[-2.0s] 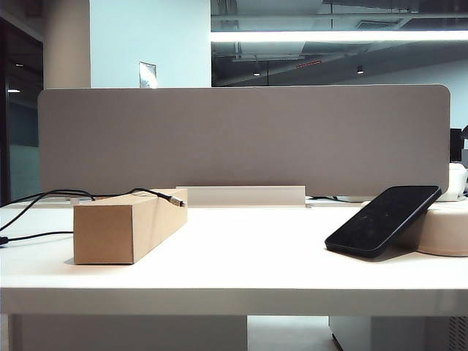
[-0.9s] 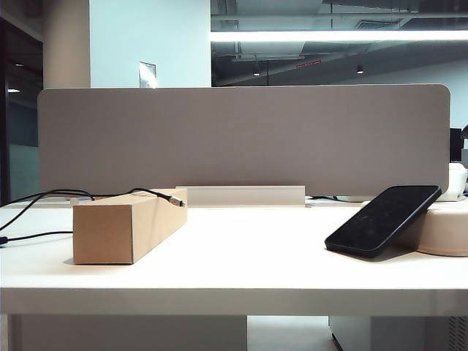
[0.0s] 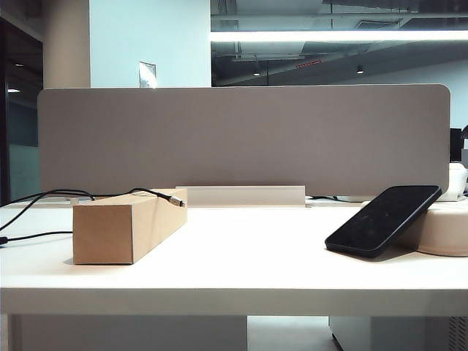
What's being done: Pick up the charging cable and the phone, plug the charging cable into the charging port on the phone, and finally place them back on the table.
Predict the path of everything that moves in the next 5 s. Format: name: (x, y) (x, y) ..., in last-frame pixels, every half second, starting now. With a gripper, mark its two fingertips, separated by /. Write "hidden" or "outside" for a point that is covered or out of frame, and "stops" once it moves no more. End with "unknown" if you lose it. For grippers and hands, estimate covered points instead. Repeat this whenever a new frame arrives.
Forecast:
black smartphone: (383, 221) (383, 221) (383, 221) (383, 221) (383, 221) (383, 221) (383, 221) (383, 221) (382, 220) (376, 207) (362, 169)
robot's left gripper: outside (5, 60)/(8, 58) (27, 47)/(30, 46) (31, 50)/(34, 49) (69, 57)/(71, 56) (76, 63)/(79, 63) (121, 130)/(123, 130) (130, 145)/(132, 145) (133, 141)/(135, 141) (133, 141)/(135, 141) (136, 134)/(138, 134)
robot's right gripper: outside outside (434, 131)/outside (407, 172)/(459, 226) (377, 191)/(423, 241) (369, 210)/(415, 256) (358, 208)/(402, 254) (361, 206)/(405, 250) (367, 222)/(392, 246) (373, 222)/(377, 227) (353, 199)/(354, 201)

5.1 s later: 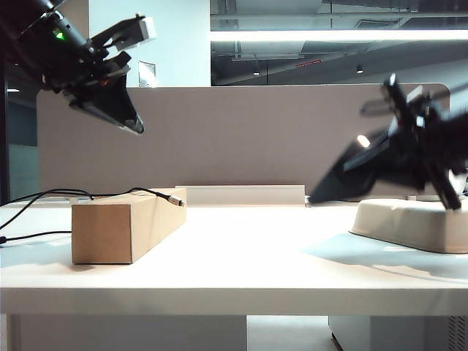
black smartphone: (360, 162) (358, 73) (366, 31) (366, 30) (364, 29) (364, 29) (364, 29) (365, 29) (363, 22) (356, 10) hidden
black charging cable: (75, 200) (75, 200) (75, 200) (75, 200) (75, 200) (75, 200) (78, 200) (85, 186) (95, 167) (99, 161) (91, 152)
robot's left gripper: (137, 130)/(139, 130) (152, 126)/(154, 127) (174, 167)/(175, 168) (174, 177)/(170, 189) (176, 190)/(171, 204) (175, 206)/(172, 213) (175, 209)/(174, 212) (186, 174)/(186, 176) (225, 90)/(226, 88) (235, 49)/(236, 43) outside
robot's right gripper: (352, 181)/(353, 183) (354, 74)/(355, 77) (367, 37)/(368, 40) (368, 39)/(369, 42) (366, 37)/(367, 40) (366, 37)/(367, 40) (366, 37)/(367, 40) (368, 39)/(369, 42) (368, 32)/(369, 35) outside outside

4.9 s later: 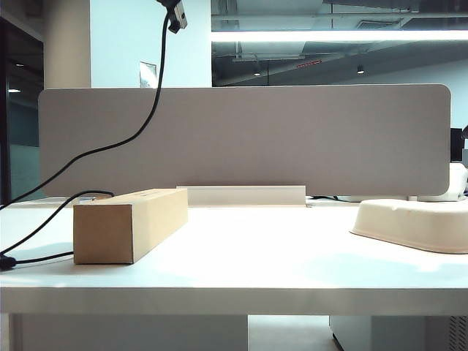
black charging cable: (91, 153) (90, 147) (97, 146) (102, 144) (102, 144) (103, 146) (102, 147) (105, 150) (108, 154) (112, 163) (121, 183)
robot's left gripper: outside outside outside outside outside outside outside outside outside outside (264, 30)/outside

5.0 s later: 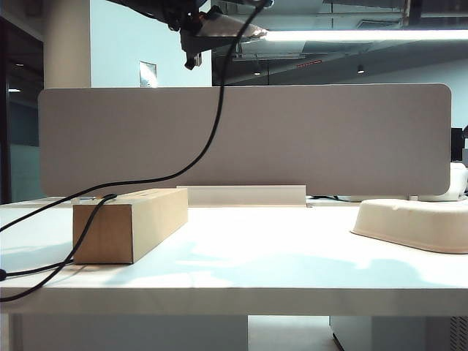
black smartphone: hidden (325, 22) (362, 141) (383, 197) (393, 206) (399, 216) stops
black charging cable: (121, 184) (132, 203) (140, 222) (143, 230) stops
robot's left gripper: (264, 30)/outside (182, 31)/(184, 24) outside outside outside outside outside outside outside (5, 46)/(8, 44) outside
robot's right gripper: outside (331, 21)/(332, 24) (358, 147)/(360, 149) (383, 203)/(385, 205) (393, 210)/(401, 218) (388, 213)/(423, 242) (395, 220)/(449, 259) (422, 132)/outside outside outside outside

